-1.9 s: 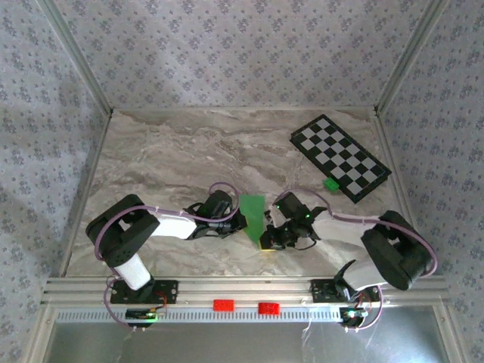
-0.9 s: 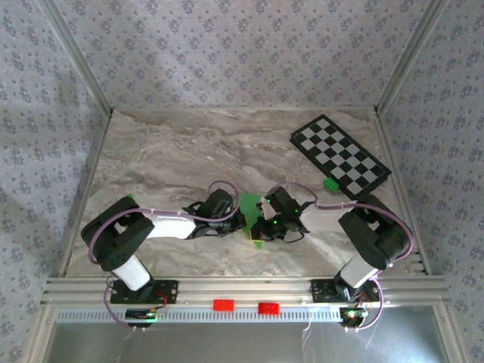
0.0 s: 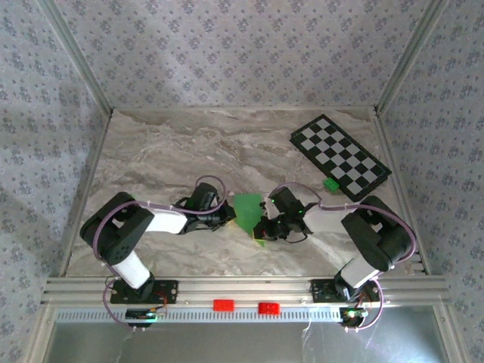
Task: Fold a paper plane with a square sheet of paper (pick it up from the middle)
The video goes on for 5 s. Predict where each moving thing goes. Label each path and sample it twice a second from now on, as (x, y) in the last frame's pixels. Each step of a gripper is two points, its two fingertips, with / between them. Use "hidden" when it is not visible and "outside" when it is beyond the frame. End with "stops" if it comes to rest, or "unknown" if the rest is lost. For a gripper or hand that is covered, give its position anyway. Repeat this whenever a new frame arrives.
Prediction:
robot's left gripper: (235, 215)/(235, 215) (243, 211)/(243, 211) (248, 220)/(248, 220) (247, 221)/(247, 221) (243, 219)/(243, 219) (234, 211)/(238, 210) (222, 213)/(229, 209) (228, 211)/(237, 203) (240, 204)/(247, 197) (245, 199)/(247, 197) (240, 201)/(240, 201)
robot's right gripper: (255, 238)/(255, 238) (257, 240)/(257, 240) (258, 240)/(258, 240) (268, 250)/(268, 250) (267, 227)/(272, 228) (260, 226)/(266, 227) (258, 225)/(258, 225) (260, 219)/(260, 219) (263, 215)/(263, 215) (264, 218)/(265, 219) (278, 206)/(287, 208)

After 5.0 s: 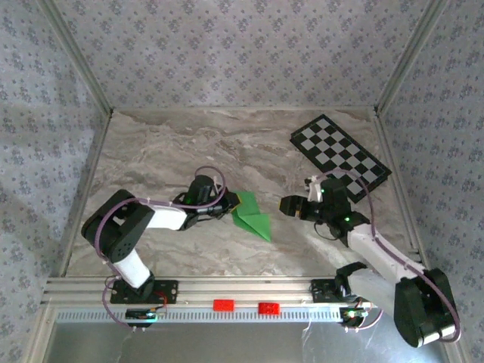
robot's left gripper: (240, 200)/(240, 200) (241, 201)/(244, 198) (245, 198)/(246, 197) (244, 199)/(245, 198) (245, 199)/(245, 198) (245, 200)/(245, 200) (245, 200)/(245, 199) (244, 201)/(246, 199) stops
robot's right gripper: (279, 204)/(291, 206) (260, 228)/(270, 222) (262, 233)/(270, 225) (260, 229)/(267, 222) (261, 232)/(267, 227) (262, 229)/(266, 225) (262, 227)/(266, 224) stops

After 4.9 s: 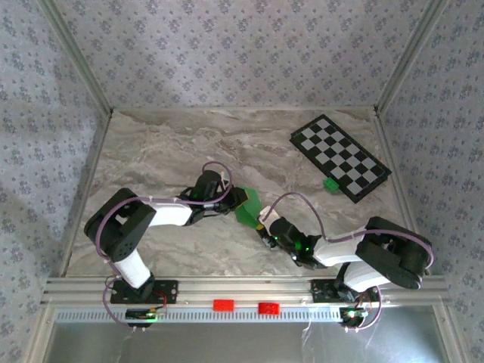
robot's left gripper: (246, 198)/(248, 197) (246, 199)/(248, 197) (246, 199)/(248, 197) (240, 201)/(247, 194) (234, 197)/(243, 190) (234, 198)/(243, 190) (232, 198)/(242, 191) (232, 198)/(241, 191) (238, 204)/(241, 202) (241, 204)/(243, 202) (242, 208)/(243, 208)
robot's right gripper: (260, 226)/(267, 220) (261, 225)/(266, 220) (261, 223)/(264, 221) (262, 223)/(263, 222) (259, 226)/(262, 223) (260, 225)/(261, 224) (258, 221)/(258, 221) stops

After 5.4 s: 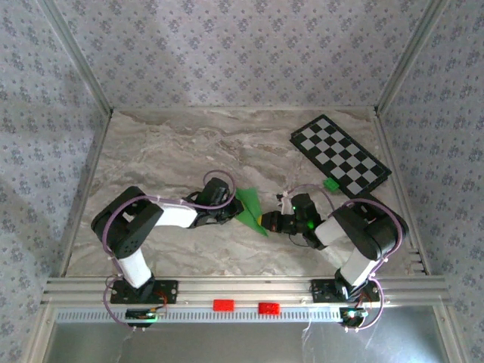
robot's left gripper: (241, 209)/(242, 209) (241, 209)/(242, 209) (240, 210)/(242, 208) (242, 205)/(244, 204) (242, 203)/(244, 202) (245, 201)/(246, 200) (251, 203)/(252, 202) stops

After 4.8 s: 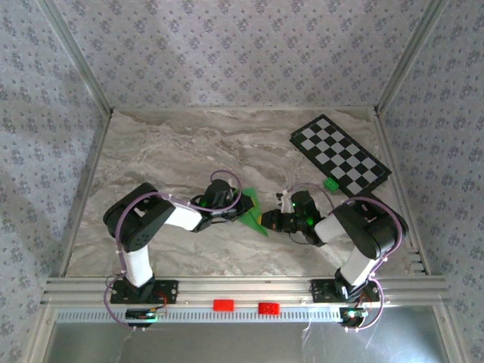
robot's right gripper: (258, 221)/(258, 221) (259, 221)/(259, 221) (259, 221)/(259, 221) (259, 221)/(259, 221) (259, 221)/(259, 221) (265, 217)/(270, 219) (267, 219)/(272, 222) (260, 224)/(262, 225) (261, 227)/(262, 228) stops

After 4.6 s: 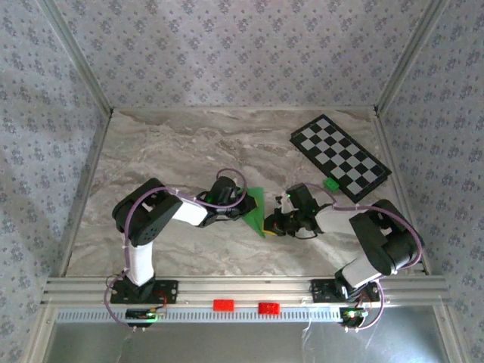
robot's right gripper: (262, 230)/(263, 230) (262, 231)/(263, 232) (264, 224)/(267, 226) (254, 223)/(254, 223) (256, 227)/(256, 227) (261, 233)/(261, 233) (265, 241)/(265, 241) (266, 224)/(266, 224) (258, 223)/(258, 223) (260, 226)/(260, 226) (261, 227)/(261, 227)

